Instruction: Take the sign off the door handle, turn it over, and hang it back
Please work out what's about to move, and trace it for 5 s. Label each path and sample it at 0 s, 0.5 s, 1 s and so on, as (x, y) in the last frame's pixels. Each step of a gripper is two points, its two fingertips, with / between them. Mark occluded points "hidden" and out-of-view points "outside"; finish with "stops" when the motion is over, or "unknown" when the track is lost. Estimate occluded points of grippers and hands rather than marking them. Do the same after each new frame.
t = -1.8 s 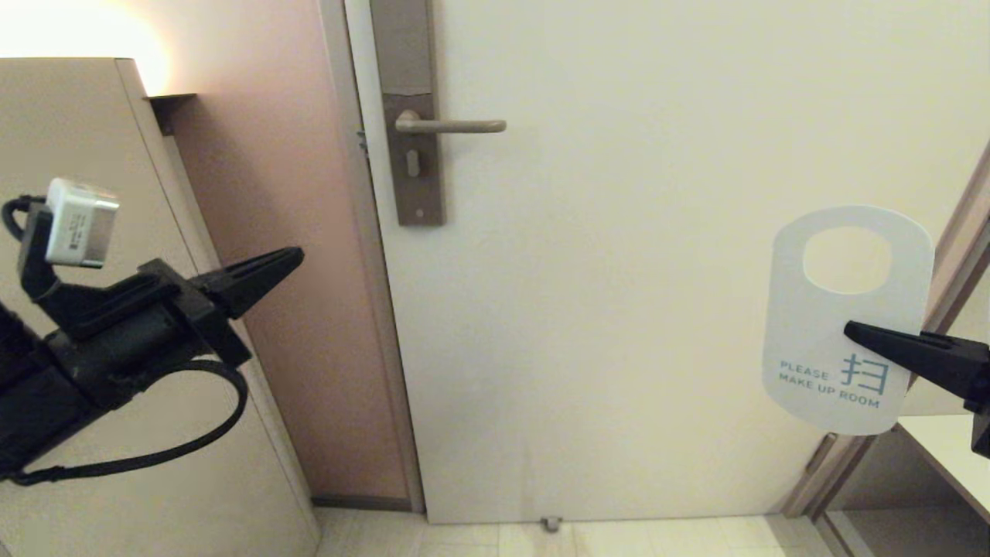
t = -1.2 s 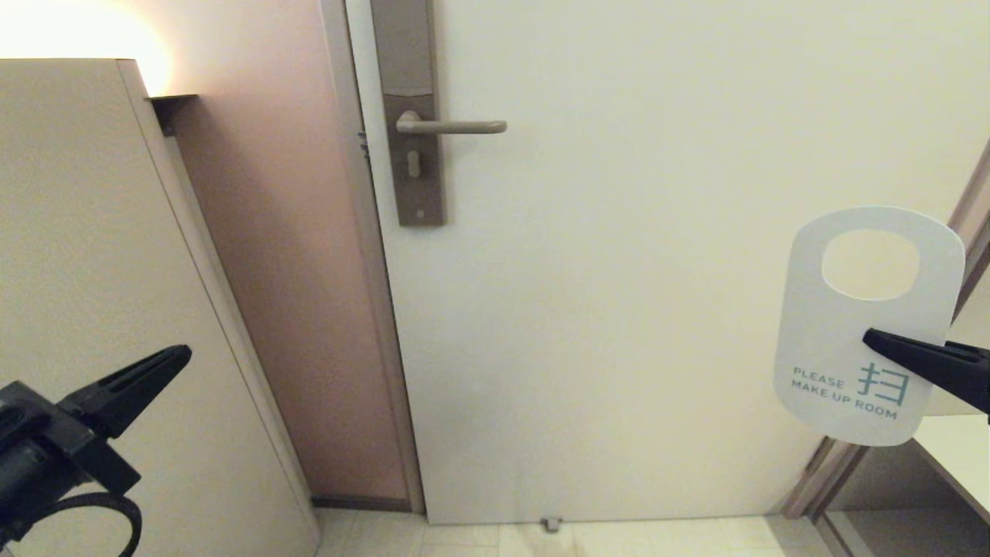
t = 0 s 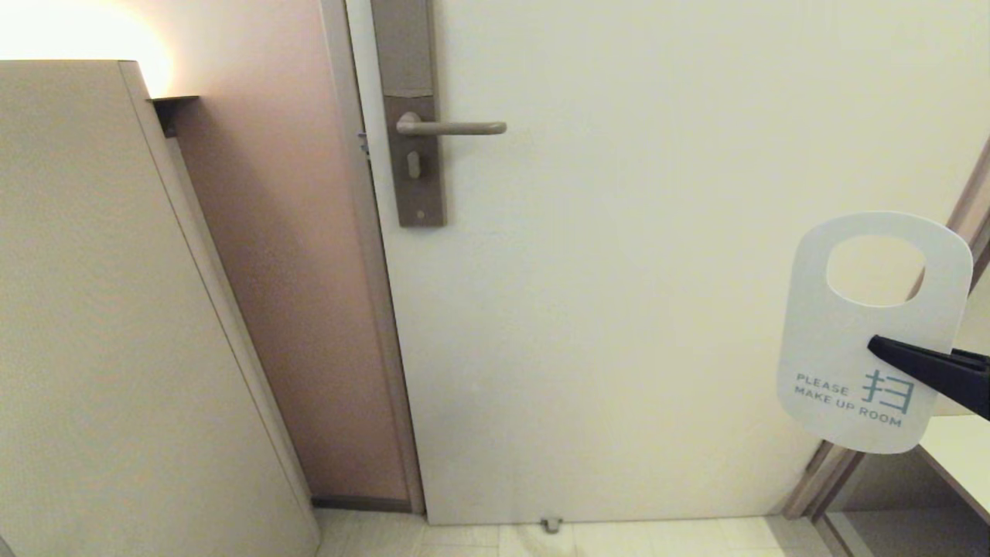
two-sided door hanger sign: (874, 333) (884, 356) (893, 380) (904, 409) (934, 477) (960, 511) (966, 521) (970, 529) stops
robot's right gripper: (872, 338)/(872, 337) (875, 368)/(876, 366) (895, 385)/(895, 383) (905, 413)/(906, 412) (956, 491)/(957, 489) outside outside outside outside stops

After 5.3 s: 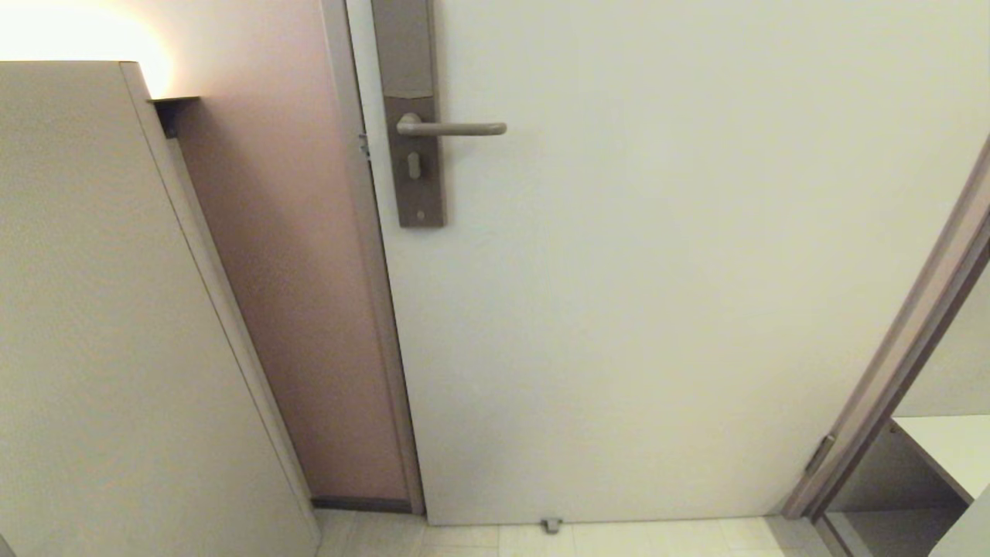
two-sided door hanger sign: (973, 535) (973, 535) (973, 535) (973, 535) (973, 532) (973, 503) (972, 448) (957, 332) (860, 164) (720, 124) (634, 129)
robot's right gripper: outside outside outside outside outside outside outside outside (869, 141)/(870, 141) (716, 125)/(717, 125) (630, 129)/(632, 129)

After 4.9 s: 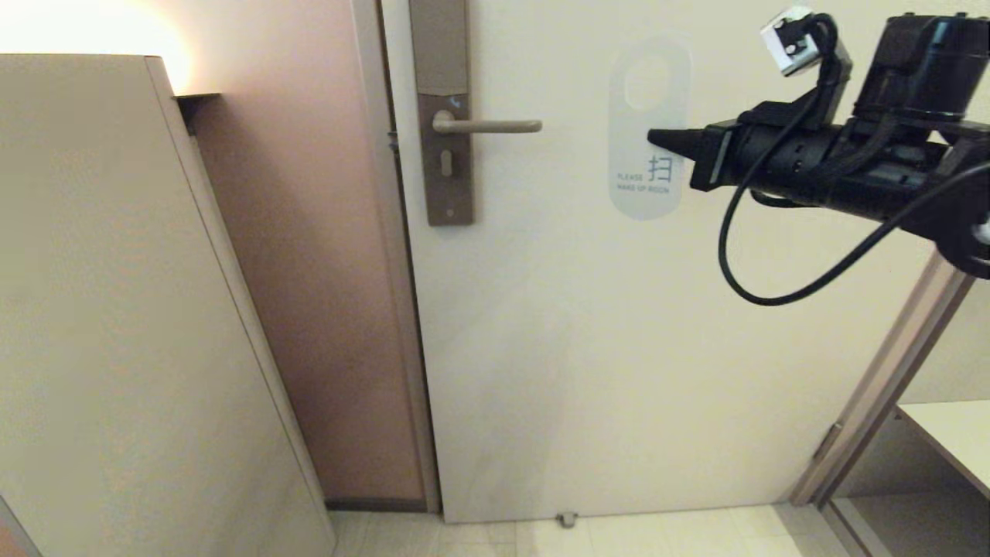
two-sided door hanger sign: (650, 128) (590, 131) (569, 145) (557, 155) (545, 160) (519, 167) (496, 171) (490, 170) (487, 169) stops
robot's right gripper: (651, 131)/(652, 130) (592, 133)/(593, 133) (573, 148)/(574, 147) (561, 159)/(562, 158) (551, 162)/(553, 162) (521, 168)/(522, 167) (497, 166)/(498, 166) (480, 181)/(504, 170) (471, 182)/(517, 161) (494, 177)/(548, 153) (530, 170)/(540, 165)

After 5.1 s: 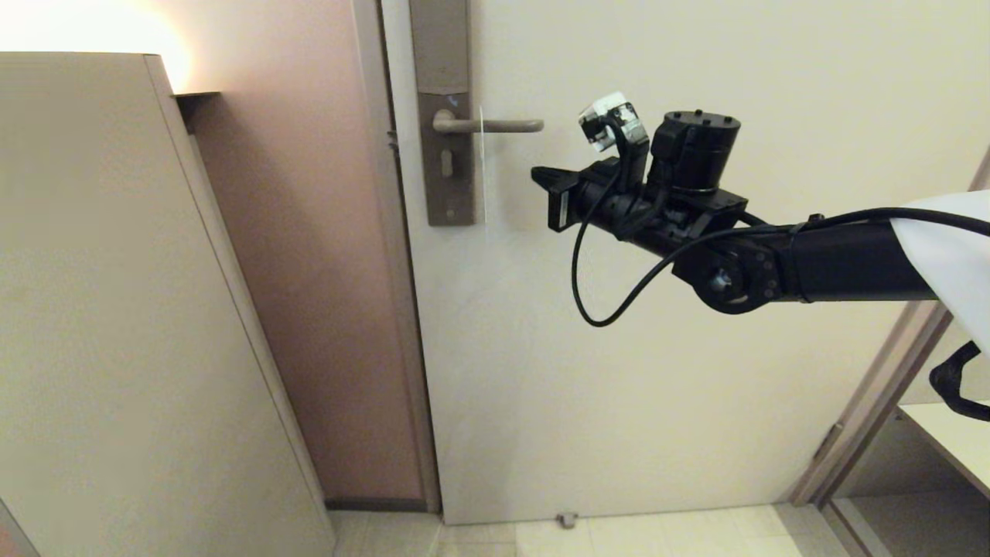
robot's right gripper: (534, 168)/(536, 167) (528, 173)/(529, 172) (494, 173)/(495, 172) (445, 167)/(446, 167) (436, 168)/(438, 167) (496, 140)/(498, 139) (529, 128)/(530, 127) (517, 150)/(518, 150) (503, 154)/(504, 154) (469, 150)/(470, 149) (439, 159)/(441, 159)

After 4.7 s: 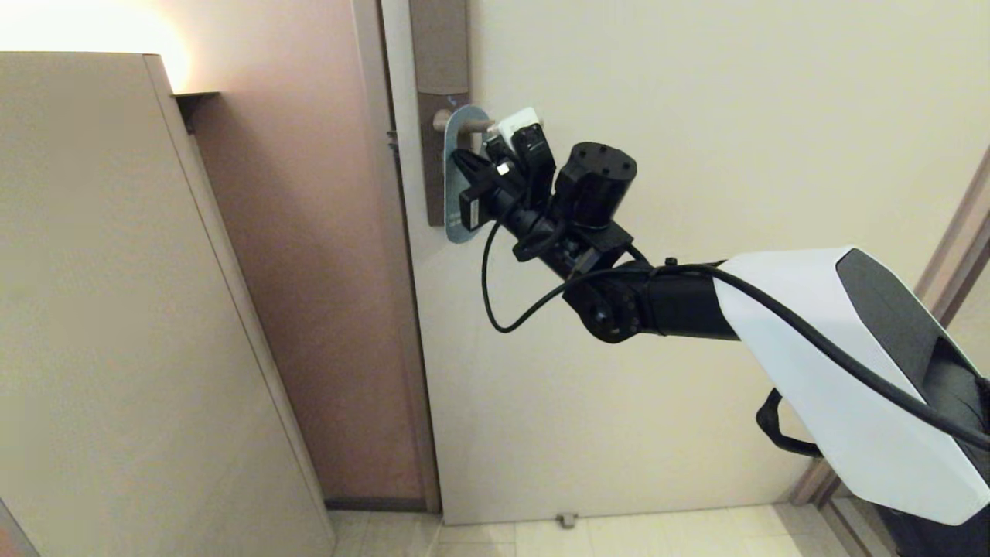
two-sided door hanger sign: (467, 173) (473, 173) (479, 172) (485, 172) (489, 172) (492, 171) (492, 170) (492, 170) (492, 170) (491, 171) (471, 175)
robot's right gripper: (457, 150)/(459, 149) (437, 165)/(438, 165) (454, 165)/(455, 164) (455, 157)/(456, 157) (460, 159)/(461, 158) (469, 137)/(471, 137) (479, 123)/(481, 122) (517, 124)/(519, 124) (514, 163)/(515, 162) (497, 157)/(498, 156) (470, 165)/(472, 164)

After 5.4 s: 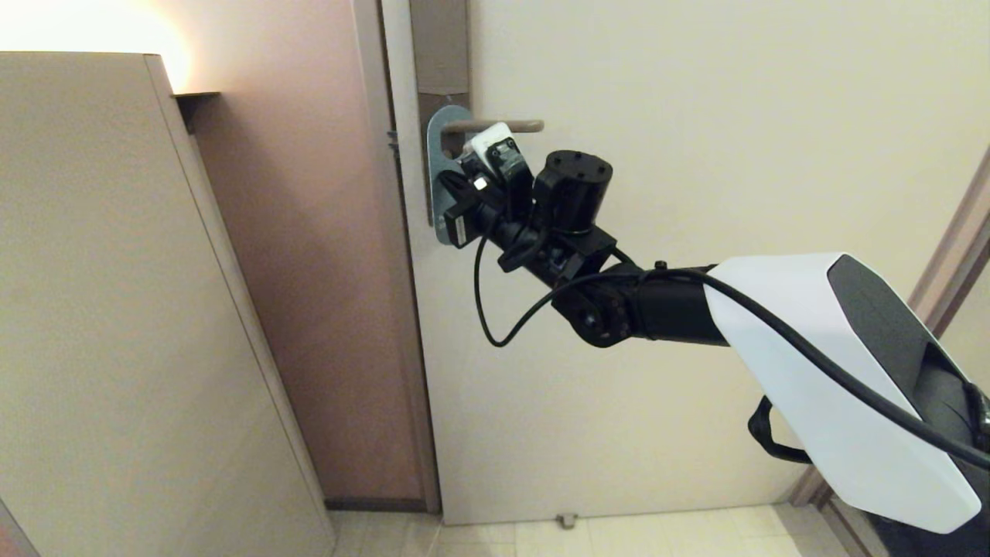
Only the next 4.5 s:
robot's right gripper: (446, 170)/(447, 169) (441, 178)/(442, 177) (441, 179)/(443, 178) (439, 210)/(440, 210) (452, 210)/(453, 209) (459, 167)/(460, 166) (445, 139)/(446, 138) (419, 155)/(420, 154) (419, 164)/(421, 163) (425, 166)/(427, 165)

